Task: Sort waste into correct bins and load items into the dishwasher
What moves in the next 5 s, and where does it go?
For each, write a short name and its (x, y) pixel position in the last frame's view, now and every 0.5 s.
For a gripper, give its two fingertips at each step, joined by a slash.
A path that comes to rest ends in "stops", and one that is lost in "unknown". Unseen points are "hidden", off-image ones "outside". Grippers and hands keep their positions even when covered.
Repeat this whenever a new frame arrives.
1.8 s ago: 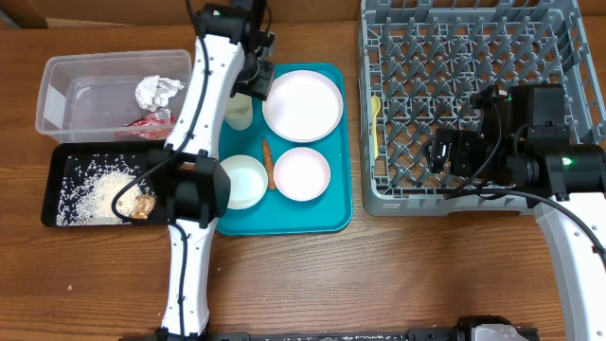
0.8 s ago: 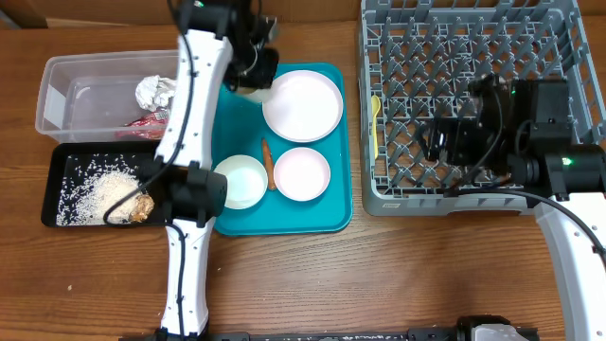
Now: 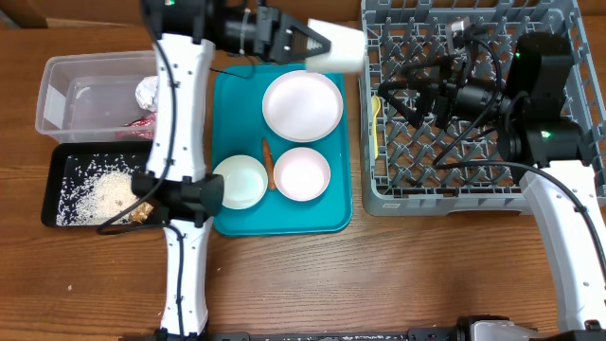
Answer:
white cup: (336, 47) (377, 68) (377, 68) (375, 68) (403, 63) (429, 105) (438, 128) (437, 142) (433, 142) (432, 128) (427, 136)
robot's left gripper: (336, 47)/(336, 47) (370, 65)/(370, 65) (370, 65)/(370, 65) (369, 64)/(369, 63) (371, 71)/(372, 60) (356, 66)/(363, 59) (294, 68)/(323, 69) (282, 67)/(314, 69) stops
robot's right gripper: (379, 90)/(399, 68) (372, 90)/(387, 70) (379, 84)/(395, 65) (386, 82)/(395, 67) (425, 72)/(436, 62) (446, 106)/(468, 113) (441, 120)/(469, 125) (434, 129)/(461, 133) (430, 130)/(457, 134) (430, 116)/(458, 120) (427, 125)/(454, 127)

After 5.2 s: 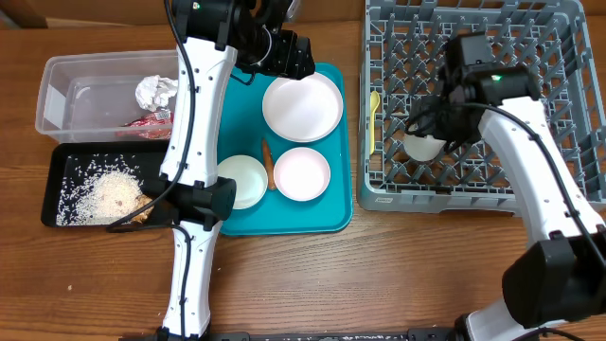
pink bowl: (302, 174) (302, 174) (302, 174) (302, 174) (302, 174) (303, 172) (309, 158) hidden hidden hidden (420, 6)
robot's left gripper: (282, 67)/(314, 69) (282, 67)/(314, 69) (237, 37)/(274, 39) (199, 66)/(242, 67) (161, 90)/(210, 85) (177, 99)/(220, 93) (175, 91)/(225, 83) (130, 82)/(178, 61) (125, 84)/(172, 62) stops
robot's right gripper: (421, 129)/(447, 131) (410, 132)/(455, 134) (375, 96)/(416, 95) (330, 119)/(366, 116) (308, 152)/(336, 148) (319, 167)/(332, 166) (335, 169)/(335, 169) (379, 70)/(380, 70) (480, 7)/(481, 7) (447, 2)/(447, 2) (433, 8)/(434, 8)

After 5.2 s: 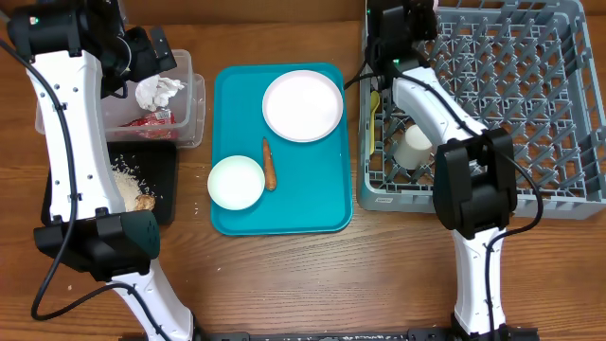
pink bowl: (420, 6) (418, 9) (415, 13) (402, 25) (394, 36) (386, 47) (386, 47) (386, 47) (386, 47) (386, 47) hidden
white bowl: (236, 183) (236, 183) (236, 183) (236, 183) (236, 183) (236, 183) (236, 183) (236, 183) (235, 185) (249, 185) (333, 97)
carrot: (269, 165) (269, 165) (269, 165) (269, 165) (269, 165) (269, 165) (269, 165) (269, 165) hidden (272, 159) (280, 151)
robot's right gripper: (432, 2)/(433, 2) (429, 8)/(429, 8) (425, 16)/(426, 15) (385, 21)/(412, 15) (348, 23)/(384, 13) (293, 109)/(333, 90) (248, 170)/(271, 162) (266, 175)/(282, 172) (259, 185)/(270, 183) (272, 187)/(272, 187) (355, 87)/(355, 87)

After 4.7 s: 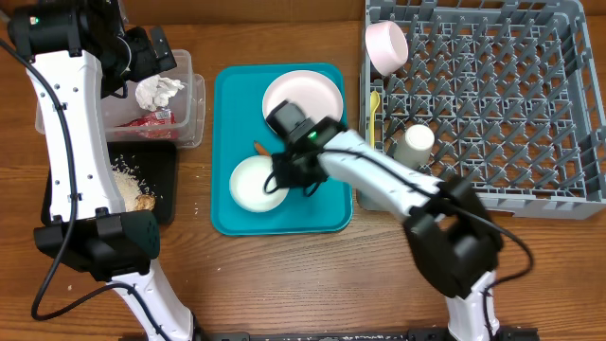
white bowl: (259, 184) (383, 40) (422, 55) (427, 72) (409, 90) (391, 108) (387, 112) stops
carrot: (272, 159) (286, 146) stops
robot's right gripper: (289, 179)/(289, 178) (432, 53)/(432, 53) (459, 49)/(459, 49) (439, 69)/(439, 69) (420, 76)/(422, 74) (377, 91)/(392, 77) (323, 96)/(359, 69) (271, 130)/(305, 107) (290, 130)/(317, 123) (319, 114)/(335, 120) (325, 130)/(336, 136)

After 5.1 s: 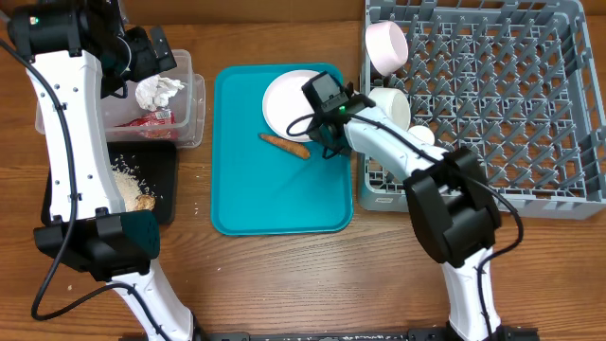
pink plate: (303, 106) (289, 121) (288, 109) (339, 67) (452, 29) (454, 34) (448, 41) (444, 46) stops
carrot: (286, 146) (275, 174) (240, 197) (223, 202) stops
robot's left gripper: (125, 84)/(172, 62) (125, 84)/(172, 62) (125, 84)/(172, 62) (125, 84)/(172, 63) (125, 84)/(172, 62) (125, 84)/(172, 62) (125, 84)/(172, 62) (125, 84)/(172, 63) (135, 75)/(179, 51) (228, 139)/(266, 132) (225, 197)/(261, 192)
robot's right gripper: (325, 134)/(335, 139) (326, 137)/(326, 137) (323, 125)/(323, 125) (421, 29)/(421, 29) (514, 28)/(514, 28) (495, 48)/(495, 48) (456, 54)/(487, 51) (428, 59)/(479, 53) (433, 85)/(489, 89) (470, 83)/(526, 96) (469, 85)/(524, 98)

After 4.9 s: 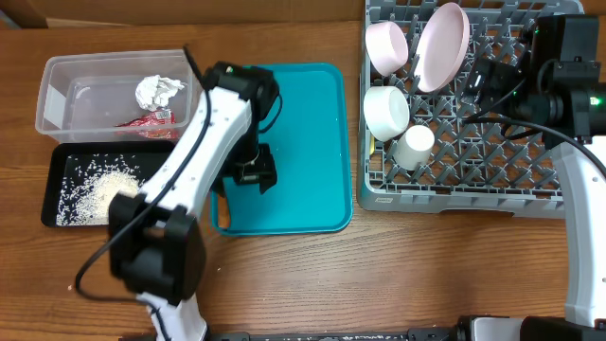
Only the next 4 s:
carrot: (223, 202) (223, 202) (223, 202) (223, 202) (223, 202) (231, 197) (223, 164) (148, 140) (114, 163)
robot's left gripper: (226, 196)/(261, 192) (210, 204)/(244, 195) (214, 215)/(248, 208) (218, 211)/(253, 206) (218, 219)/(251, 215) (231, 211)/(239, 209) (229, 187)/(237, 186) (150, 133)/(158, 128) (105, 188)/(109, 181)
robot's right gripper: (469, 85)/(524, 98) (470, 89)/(525, 102) (471, 89)/(527, 102) (471, 90)/(528, 103) (475, 92)/(532, 105) stops

